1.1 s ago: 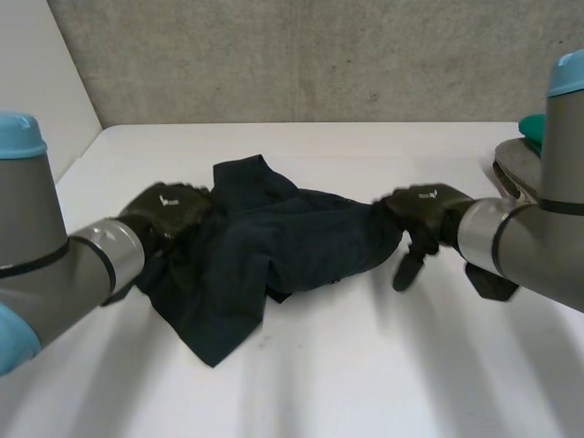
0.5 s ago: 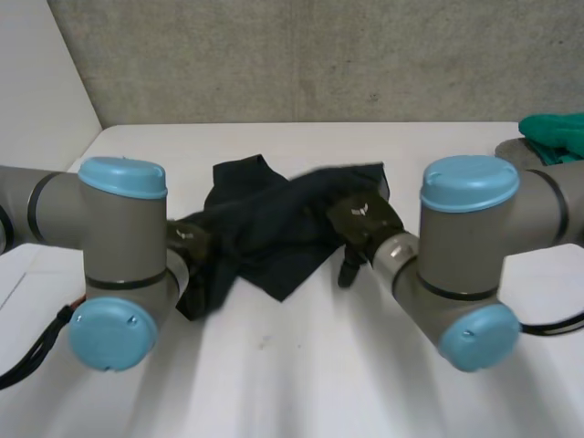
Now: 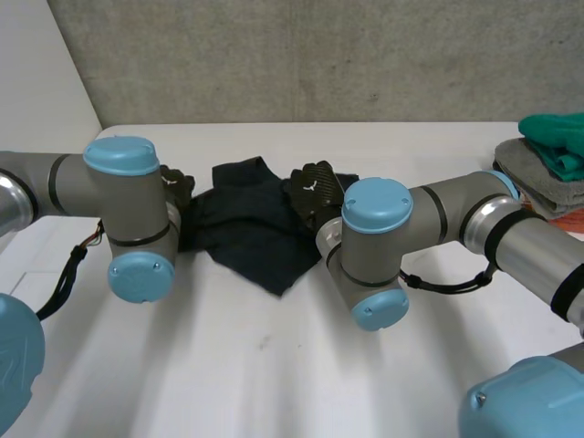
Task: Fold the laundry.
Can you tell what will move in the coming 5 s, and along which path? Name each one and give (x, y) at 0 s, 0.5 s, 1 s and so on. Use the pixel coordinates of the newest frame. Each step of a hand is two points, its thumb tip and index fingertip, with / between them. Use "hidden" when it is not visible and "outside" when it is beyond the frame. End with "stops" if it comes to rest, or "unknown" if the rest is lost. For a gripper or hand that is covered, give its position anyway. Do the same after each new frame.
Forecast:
black shorts: (257, 221) (257, 84) (275, 154) (293, 224) (294, 237) (289, 227) (280, 216) (277, 223) (276, 234) (274, 244) (285, 60)
left robot hand: (186, 214)/(193, 186) outside outside (190, 114)/(189, 22) (158, 251)/(172, 174) (185, 309)/(204, 244) (173, 224)/(184, 191) (176, 213)/(187, 187) (186, 228)/(199, 201) (196, 243)/(211, 216) outside
right robot hand: (300, 224)/(286, 190) (396, 44)/(384, 15) (398, 88)/(387, 36) (400, 133)/(391, 57) (360, 301)/(337, 236) (339, 268)/(321, 230) (377, 210)/(363, 182) (383, 212)/(370, 185) (379, 226)/(365, 200) (374, 241)/(360, 214) outside

